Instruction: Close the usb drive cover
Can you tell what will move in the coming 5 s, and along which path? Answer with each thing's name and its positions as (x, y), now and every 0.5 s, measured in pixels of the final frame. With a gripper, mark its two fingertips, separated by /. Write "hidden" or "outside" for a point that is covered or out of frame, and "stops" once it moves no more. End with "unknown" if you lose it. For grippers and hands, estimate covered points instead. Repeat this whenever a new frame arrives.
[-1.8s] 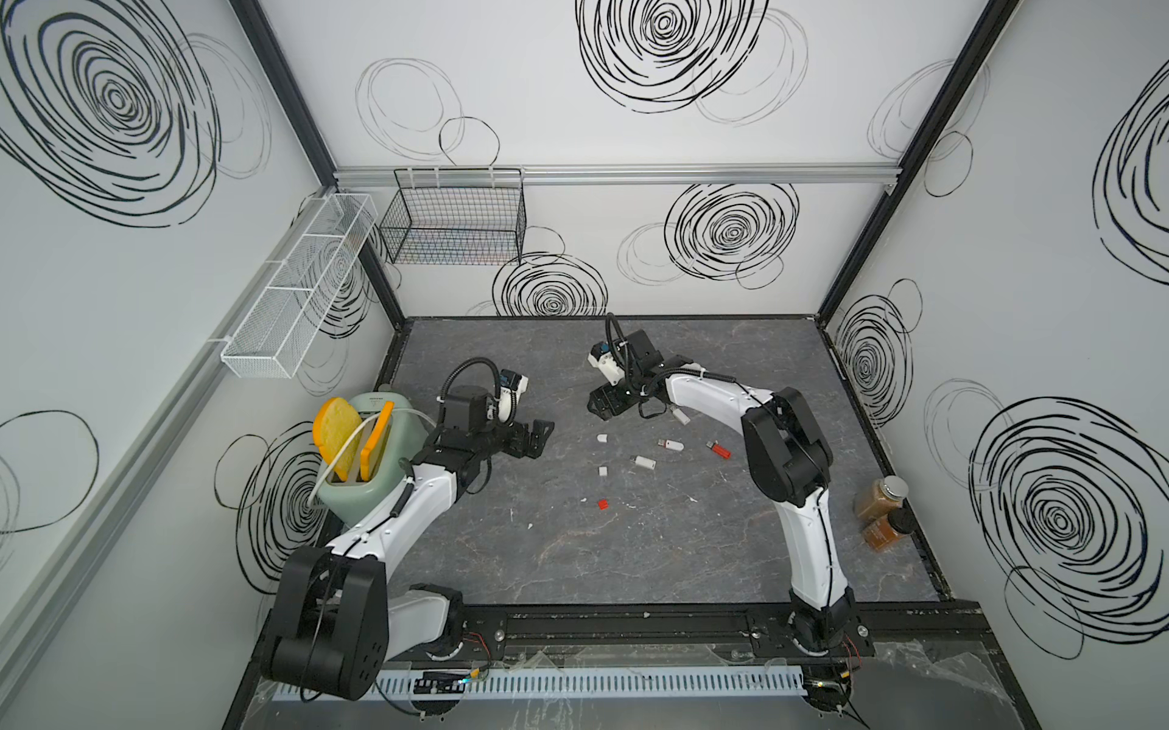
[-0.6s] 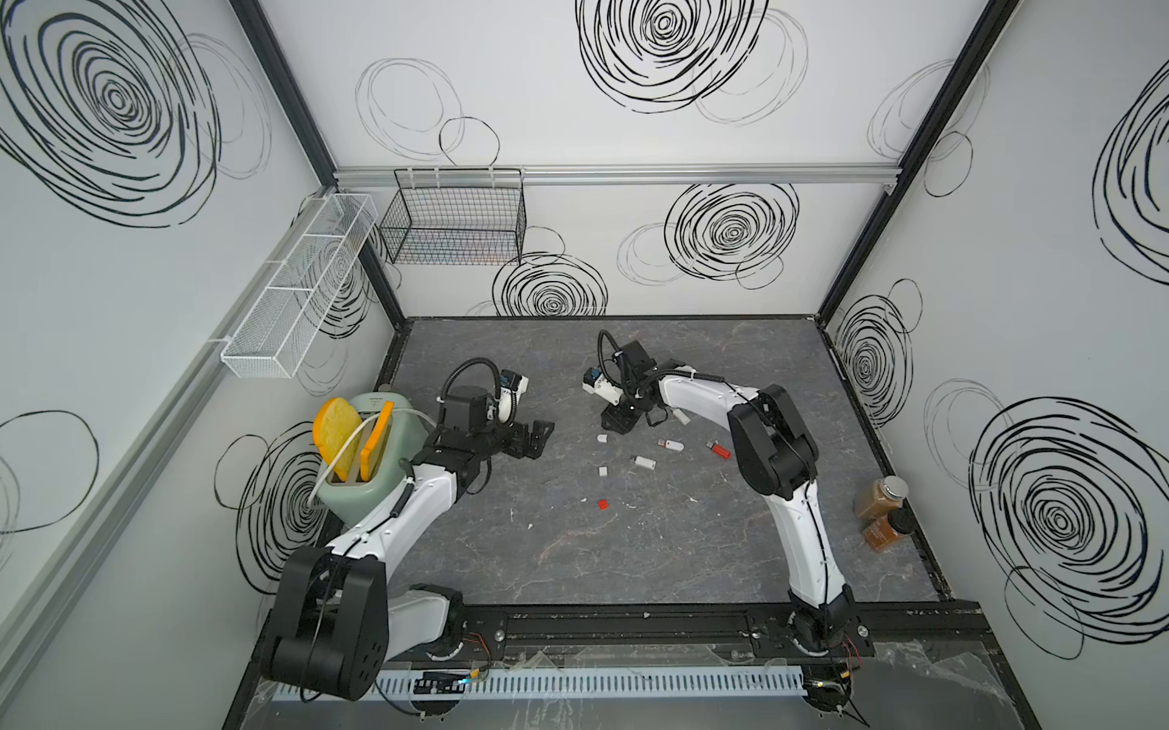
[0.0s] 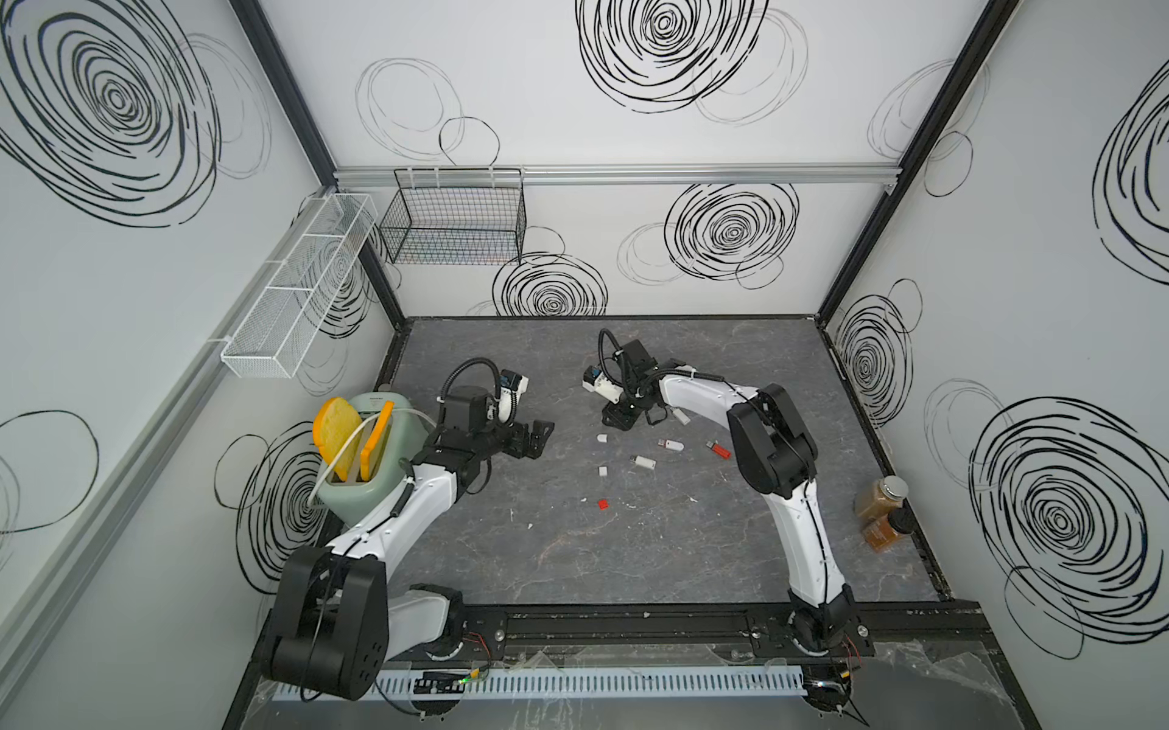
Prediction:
left gripper: (553, 423)/(539, 456) (553, 423)/(539, 456) (555, 423)/(541, 456) (564, 421)/(547, 453) (580, 422)/(558, 452) (591, 429)/(568, 456) (595, 433)/(578, 452) (595, 436)/(588, 445) stops
right gripper: (603, 420)/(608, 425) (603, 420)/(608, 425) (607, 421)/(612, 426) (613, 425)/(618, 431) (608, 438)/(611, 445) (591, 443)/(595, 451) (590, 440)/(594, 447) (590, 440)/(594, 447) (593, 439)/(594, 450) (601, 436)/(599, 453) (632, 421)/(639, 438)

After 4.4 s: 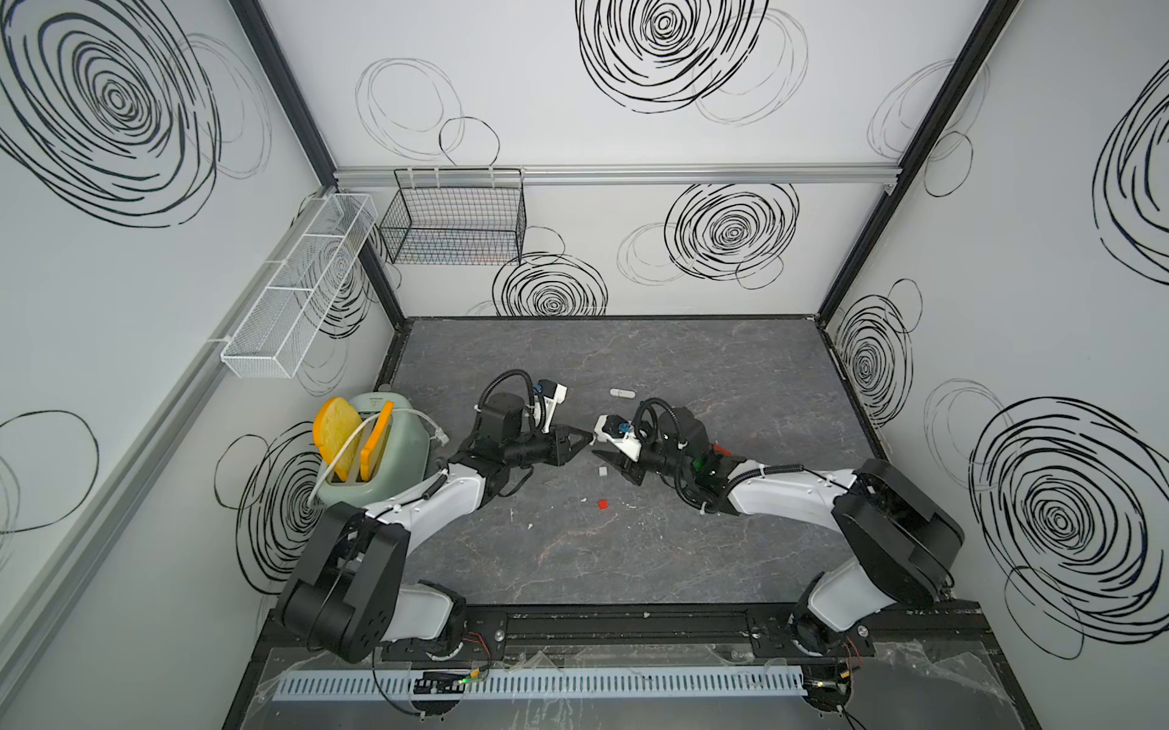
white usb drive: hidden hidden hidden hidden hidden hidden hidden (641, 447) (623, 452) (613, 454) (610, 454)
right gripper: (597, 438)/(594, 454) (628, 423)/(633, 440) (659, 408)/(673, 426) (669, 412)/(683, 427) (673, 416)/(683, 426) (671, 419)/(678, 426) (656, 432)/(661, 439) (641, 445)/(644, 452) (622, 452)/(624, 461) (614, 454)/(616, 464) (612, 454)/(614, 464)

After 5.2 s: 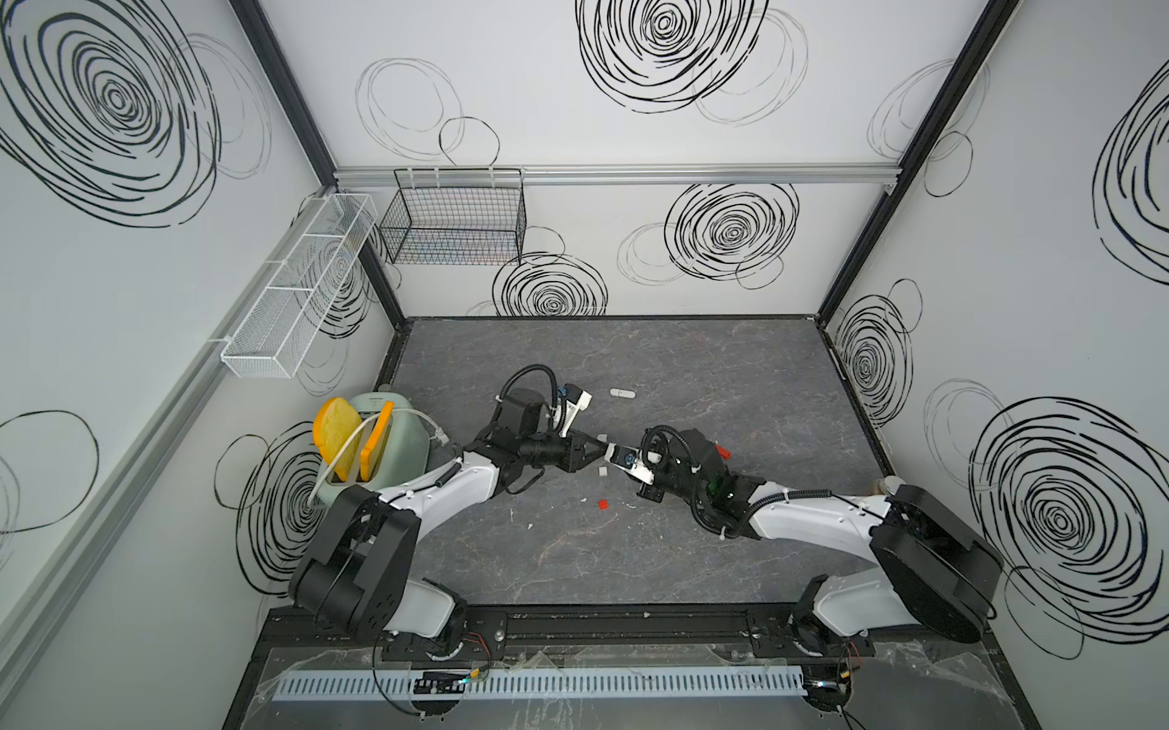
white usb drive: (610, 451) (612, 442) (605, 433) (602, 430) (601, 427) (603, 417) (602, 396) (612, 385) (618, 397) (622, 407) (621, 413)
white usb cap: (606, 447) (608, 440) (601, 431) (599, 429) (597, 426) (597, 417) (595, 394) (605, 381) (611, 395) (615, 404) (614, 411)
left gripper: (608, 443)/(605, 451) (608, 436)/(605, 443) (601, 427)/(597, 434) (599, 425)/(595, 432) (598, 422)/(595, 430) (598, 413)/(595, 422) (594, 389)/(591, 398) (603, 376)/(599, 385) (609, 390)/(607, 397) (614, 398)/(611, 406) (614, 406)/(610, 413)
right gripper: (612, 451)/(614, 460) (612, 442)/(614, 451) (605, 433)/(606, 442) (602, 430)/(604, 439) (603, 427)/(603, 438) (618, 423)/(617, 442) (658, 428)/(672, 461) (690, 438)/(714, 482) (698, 456)/(719, 500) stops

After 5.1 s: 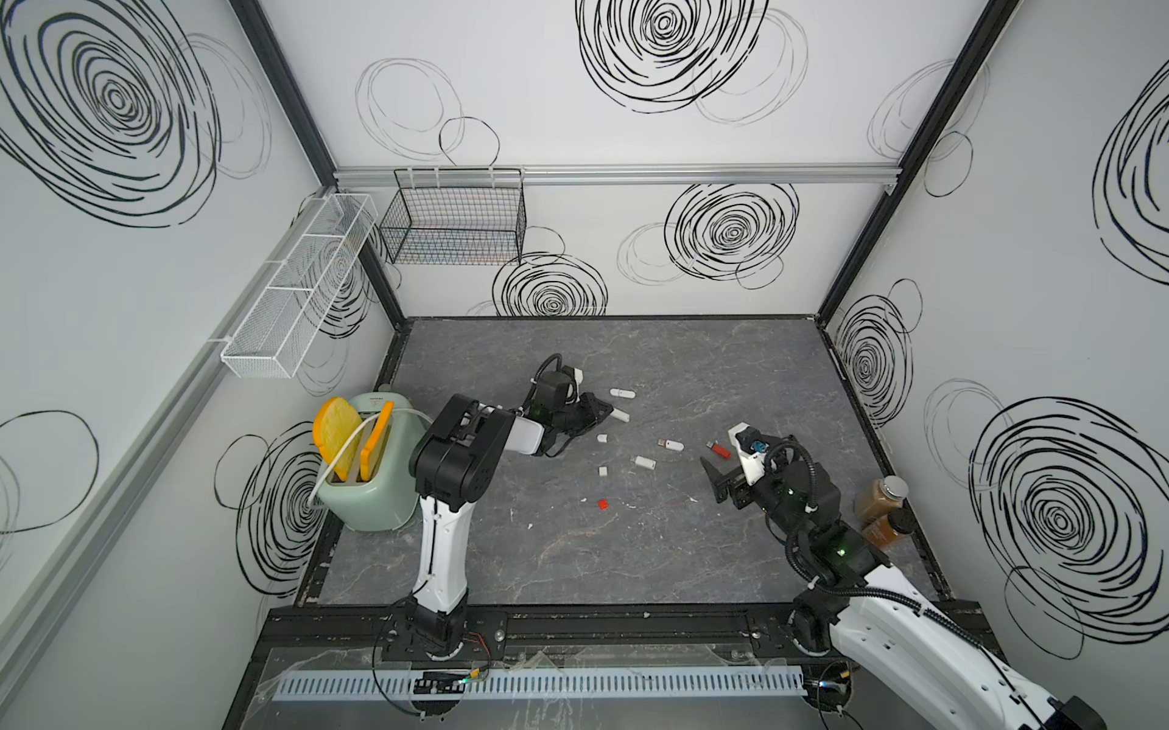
left gripper: (614, 407)/(610, 414) (614, 411)/(608, 420) (617, 406)/(606, 420) (613, 402)/(600, 422) (599, 398)/(587, 423) (585, 394)/(575, 425) (572, 403)/(561, 439) (561, 422)/(546, 461) (555, 425)/(539, 466) stops
right gripper: (700, 458)/(720, 502) (700, 458)/(720, 502) (700, 458)/(720, 502) (699, 458)/(719, 502) (699, 459)/(719, 503) (698, 460)/(718, 503) (693, 454)/(713, 497) (685, 444)/(705, 486) (634, 434)/(654, 469) (588, 425)/(607, 448) (572, 432)/(591, 448)

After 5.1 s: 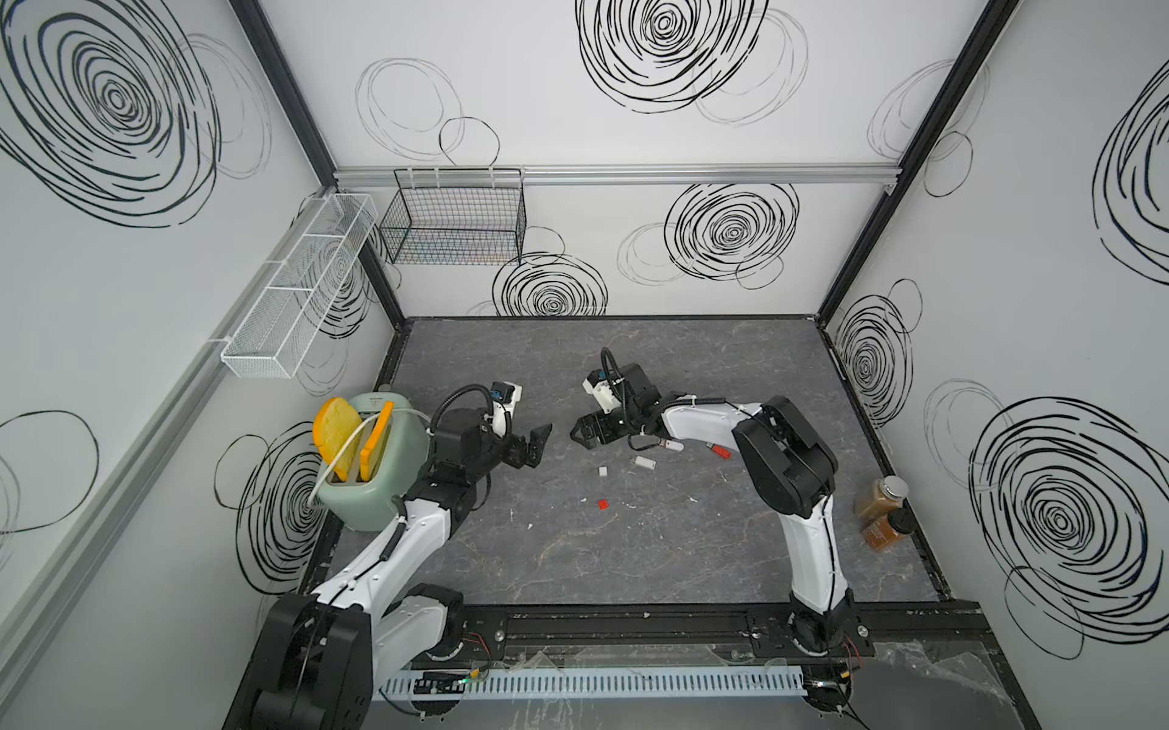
left gripper: (552, 425)/(537, 467) (552, 425)/(537, 467) (552, 425)/(537, 467) (552, 425)/(537, 467) (552, 425)/(537, 467) (552, 425)/(537, 467) (552, 425)/(537, 467) (552, 425)/(537, 467) (568, 429)/(549, 467) (590, 434)/(564, 467) (610, 445)/(579, 474)
right gripper: (570, 434)/(590, 449) (568, 445)/(588, 460) (579, 447)/(595, 462) (582, 447)/(598, 461) (587, 446)/(599, 458) (591, 444)/(599, 453) (593, 442)/(600, 450) (595, 440)/(601, 447) (608, 440)/(613, 447) (626, 449)/(628, 456) (621, 443)/(619, 453)

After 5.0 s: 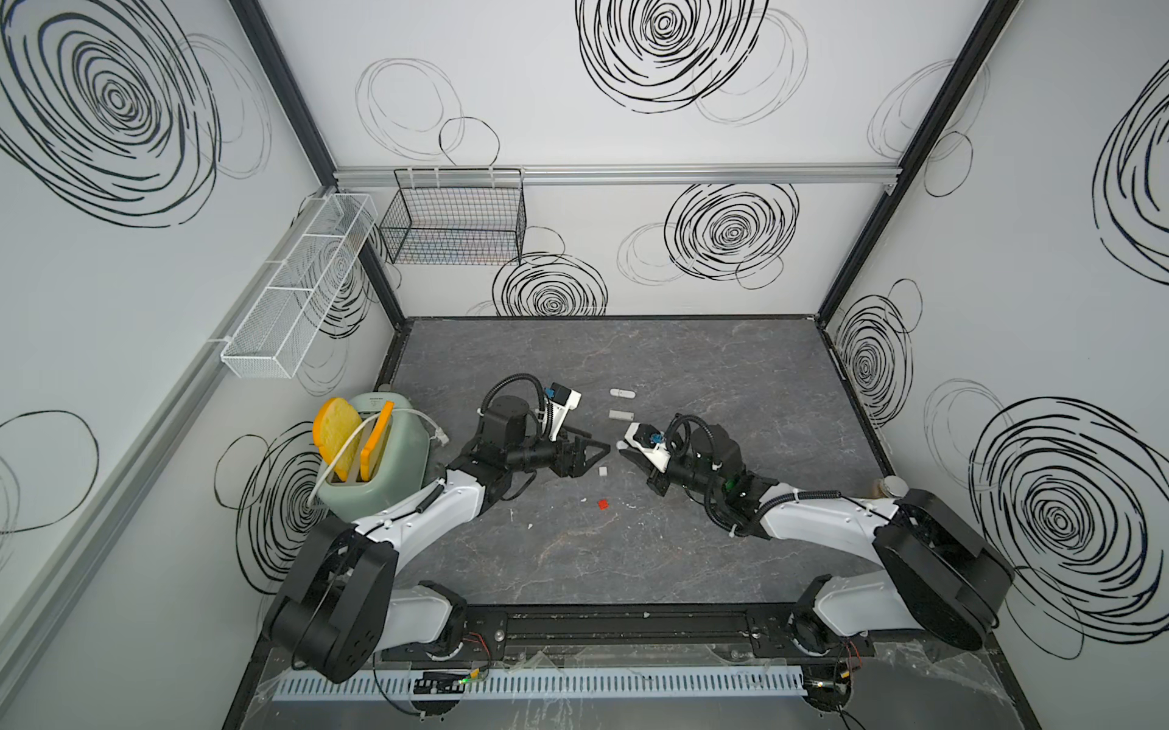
white usb cap: (621, 445) (617, 445) (614, 443) (612, 441) (610, 437) (602, 432) stops
left gripper: (610, 445)/(579, 474) (616, 442)/(586, 469) (614, 440)/(599, 456) (613, 437)/(608, 444) (610, 433)/(606, 440) (604, 429)/(601, 436) stops
right gripper: (621, 443)/(619, 453) (617, 442)/(616, 451) (614, 442)/(612, 451) (616, 439)/(613, 453) (627, 433)/(628, 456) (641, 428)/(666, 452) (650, 439)/(669, 455) (656, 442)/(673, 457) stops

